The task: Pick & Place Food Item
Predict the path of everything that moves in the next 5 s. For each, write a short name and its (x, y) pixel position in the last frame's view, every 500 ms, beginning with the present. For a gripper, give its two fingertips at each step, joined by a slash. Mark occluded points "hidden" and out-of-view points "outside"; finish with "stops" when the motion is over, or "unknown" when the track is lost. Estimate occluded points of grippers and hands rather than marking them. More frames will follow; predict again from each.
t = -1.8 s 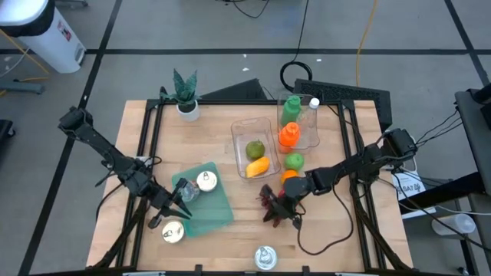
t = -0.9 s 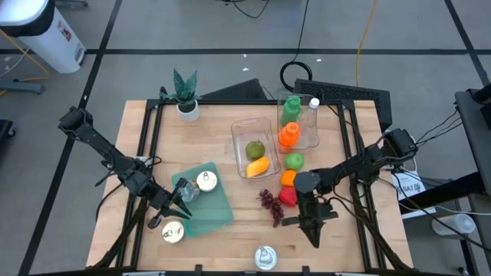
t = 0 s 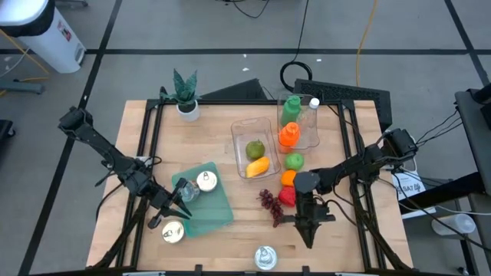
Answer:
robot's left gripper: (191, 217)/(190, 219) (191, 217)/(190, 219) (191, 217)/(190, 219) (195, 210)/(193, 213) (195, 209)/(194, 212) (195, 209)/(194, 212) (199, 200)/(198, 204) (204, 194)/(204, 197) (212, 197)/(211, 200) (209, 203)/(209, 206) (210, 184)/(210, 187)
robot's right gripper: (310, 249)/(310, 249) (310, 249)/(310, 249) (303, 249)/(303, 249) (263, 218)/(263, 218) (254, 206)/(254, 205) (254, 205)/(254, 205) (268, 222)/(267, 222) (275, 253)/(275, 253) (274, 248)/(274, 248) (285, 219)/(285, 219) (286, 214)/(286, 214)

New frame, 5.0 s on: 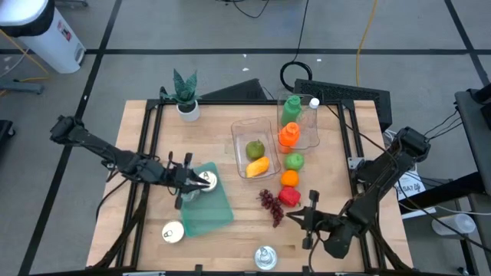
robot's left gripper: (210, 184)/(210, 187) (211, 187)/(210, 189) (212, 196)/(211, 199) (213, 199)/(212, 201) (213, 198)/(212, 201) (213, 198)/(212, 201) (216, 201)/(215, 204) (222, 211)/(221, 214) stops
robot's right gripper: (286, 214)/(286, 214) (278, 219)/(278, 215) (276, 232)/(276, 222) (304, 261)/(294, 248) (277, 240)/(276, 227) (278, 256)/(276, 244) (275, 262)/(274, 250) (274, 265)/(272, 253) (273, 269)/(270, 257) (274, 272)/(273, 270) (278, 264)/(278, 263)

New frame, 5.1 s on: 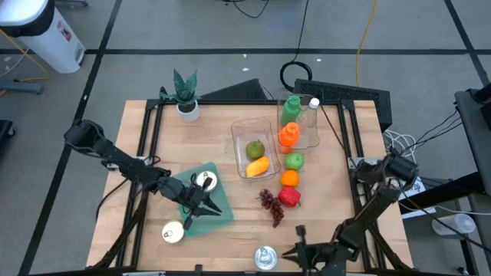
purple grape bunch: (272, 206) (272, 206) (272, 206) (272, 206) (272, 206) (271, 205) (270, 205) (269, 204) (269, 203) (265, 202) (258, 189)
red bell pepper: (289, 197) (289, 197) (289, 197) (289, 197) (290, 197) (290, 197) (290, 197) (292, 196) (293, 195) (297, 196) (299, 196)
robot's left gripper: (222, 213)/(221, 216) (221, 207)/(220, 210) (221, 206)/(220, 208) (221, 205)/(220, 208) (222, 205)/(221, 208) (222, 205)/(221, 208) (222, 205)/(221, 208) (222, 205)/(221, 208) (222, 205)/(221, 208) (222, 201)/(221, 204) (205, 197)/(204, 200)
robot's right gripper: (281, 258)/(281, 257) (289, 237)/(289, 236) (284, 220)/(284, 219) (276, 230)/(272, 218) (277, 224)/(271, 213) (275, 218)/(273, 214) (261, 212)/(260, 202) (264, 206)/(265, 188) (270, 208)/(270, 191) (269, 201)/(269, 198) (257, 200)/(257, 198)

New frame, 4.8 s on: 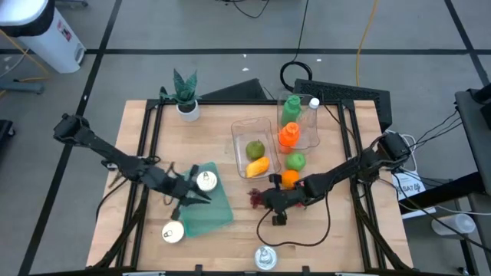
purple grape bunch: (261, 200) (253, 174) (246, 148) (243, 137) (242, 138) (238, 142) (236, 143) (236, 143) (237, 143) (238, 140) (237, 137)
robot's left gripper: (212, 200)/(210, 203) (203, 196)/(202, 200) (199, 204)/(197, 207) (202, 199)/(200, 202) (202, 198)/(201, 201) (202, 199)/(200, 202) (202, 198)/(201, 201) (206, 190)/(205, 193) stops
robot's right gripper: (261, 203)/(261, 200) (251, 184)/(251, 182) (242, 150)/(242, 149) (239, 136)/(239, 135) (239, 141)/(240, 138) (236, 148)/(240, 136) (264, 148)/(265, 138) (242, 149)/(245, 138) (231, 145)/(237, 130) (232, 144)/(239, 130) (234, 136)/(237, 130)

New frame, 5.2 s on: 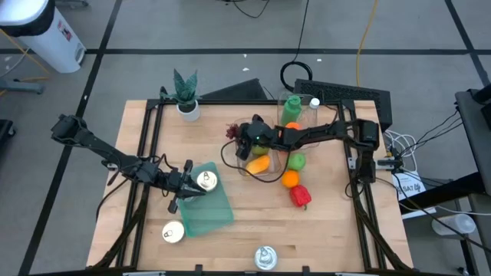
purple grape bunch: (236, 136) (245, 133) (250, 140) (247, 142) stops
robot's left gripper: (206, 192)/(205, 195) (206, 192)/(205, 195) (205, 194)/(204, 197) (205, 194)/(204, 197) (205, 194)/(204, 197) (205, 194)/(204, 197) (206, 189)/(206, 192) (207, 190)/(207, 193) (206, 205)/(205, 208) (203, 210)/(202, 213) (205, 206)/(204, 209)
robot's right gripper: (234, 133)/(234, 132) (243, 128)/(243, 128) (248, 134)/(248, 134) (245, 140)/(248, 137) (243, 140)/(250, 129) (257, 177)/(255, 170) (283, 222)/(283, 221) (276, 248)/(276, 248) (278, 265)/(278, 265) (277, 261)/(277, 261) (265, 260)/(265, 260)

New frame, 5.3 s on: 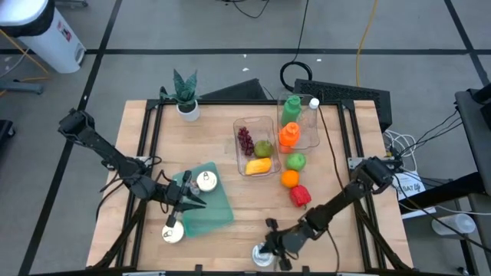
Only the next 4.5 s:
silver pull-tab can: (263, 255) (256, 232) (260, 223) (260, 222) (259, 220) (259, 218) (261, 220) (262, 220) (263, 220) (262, 216)
robot's left gripper: (206, 205)/(205, 208) (206, 204)/(205, 207) (206, 204)/(205, 207) (207, 203)/(206, 206) (206, 205)/(205, 208) (207, 203)/(206, 206) (207, 203)/(206, 206) (221, 225)/(220, 228) (249, 221)/(245, 235) (258, 214)/(253, 230)
robot's right gripper: (260, 248)/(260, 248) (254, 221)/(254, 221) (255, 226)/(254, 222) (261, 241)/(260, 232) (262, 231)/(261, 226) (263, 226)/(263, 226) (261, 228)/(261, 228) (261, 228)/(261, 228) (262, 228)/(262, 228) (260, 225)/(260, 225)

